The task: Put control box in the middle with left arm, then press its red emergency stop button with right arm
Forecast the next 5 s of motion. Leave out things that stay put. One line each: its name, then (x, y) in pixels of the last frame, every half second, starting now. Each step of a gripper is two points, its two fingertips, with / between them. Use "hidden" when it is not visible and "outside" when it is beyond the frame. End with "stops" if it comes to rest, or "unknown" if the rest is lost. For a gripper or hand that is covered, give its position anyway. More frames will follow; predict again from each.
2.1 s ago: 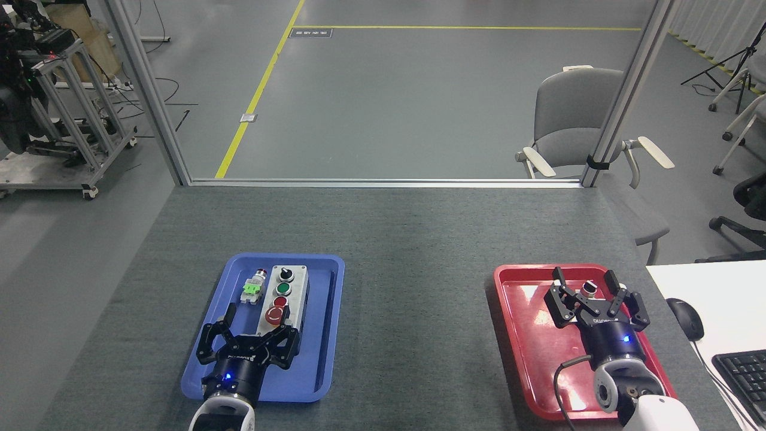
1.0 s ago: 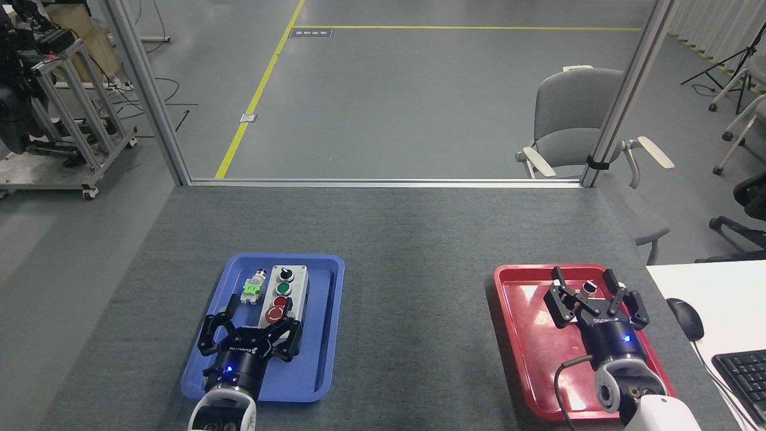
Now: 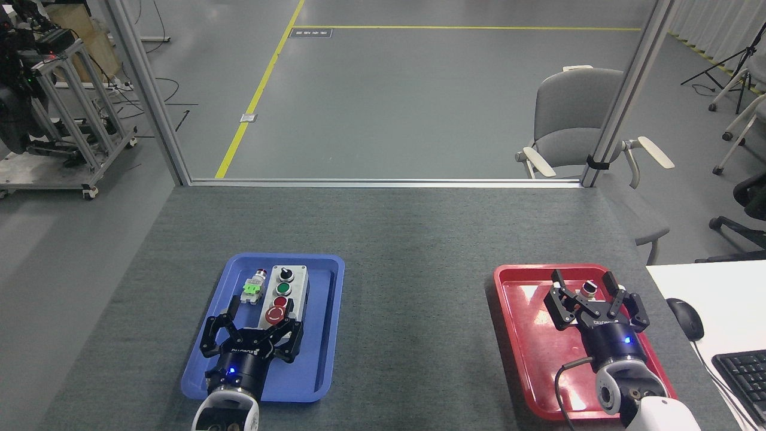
grey control box with buttons: (284, 306) (284, 306) (284, 306) (284, 306) (284, 306) (284, 306) (285, 306) (296, 298) (325, 276) (360, 278) (387, 303)
robot's left gripper: (236, 297)/(286, 299) (236, 298)/(286, 300) (241, 301)/(290, 302) (246, 311)/(295, 312) (252, 321)/(299, 322) (254, 327)/(300, 327) (261, 324)/(302, 323) (285, 317)/(291, 316) (319, 284)/(322, 284) (357, 292)/(357, 292) (383, 318)/(383, 318)
robot's right gripper: (603, 274)/(556, 272) (602, 272)/(556, 271) (602, 271)/(556, 270) (603, 270)/(556, 270) (602, 271)/(556, 270) (602, 271)/(556, 270) (600, 272)/(553, 271) (599, 272)/(553, 271) (600, 271)/(553, 270) (606, 261)/(559, 260) (610, 260)/(563, 259)

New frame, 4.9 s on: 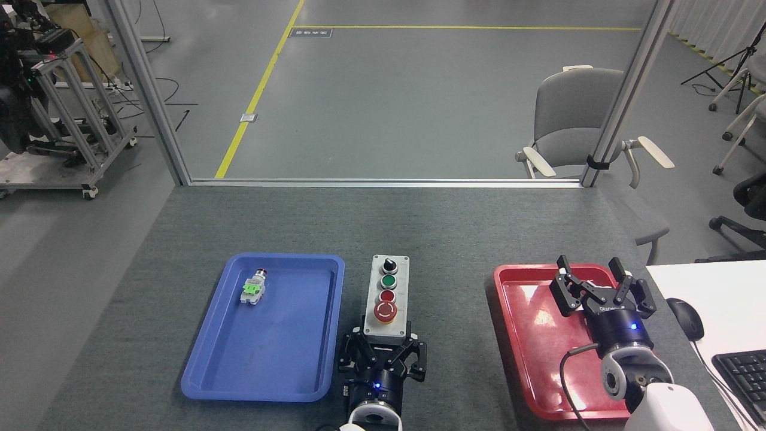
grey control box with buttons: (388, 299) (384, 322) (387, 325) (391, 329) stops
robot's left gripper: (383, 315)/(383, 315) (380, 337)/(380, 337) (381, 340)/(381, 340) (365, 344)/(405, 348) (364, 345)/(410, 350) (373, 336)/(420, 341) (303, 314)/(352, 313) (242, 298)/(290, 299) (218, 280)/(263, 287) (203, 283)/(250, 286) (211, 291)/(257, 289)
robot's right gripper: (610, 260)/(562, 259) (610, 259)/(563, 258) (610, 259)/(562, 258) (610, 259)/(562, 259) (610, 259)/(562, 259) (608, 257)/(565, 256) (576, 243)/(567, 243) (489, 268)/(489, 268) (411, 306)/(411, 306) (395, 327)/(395, 327) (398, 337)/(398, 337)

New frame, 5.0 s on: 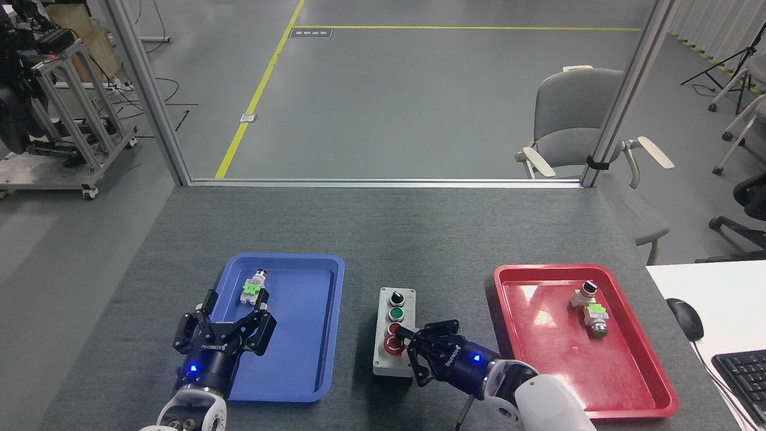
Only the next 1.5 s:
robot's right gripper: (398, 337)/(398, 337) (419, 310)/(394, 339) (540, 229)/(504, 232) (576, 268)/(535, 268)

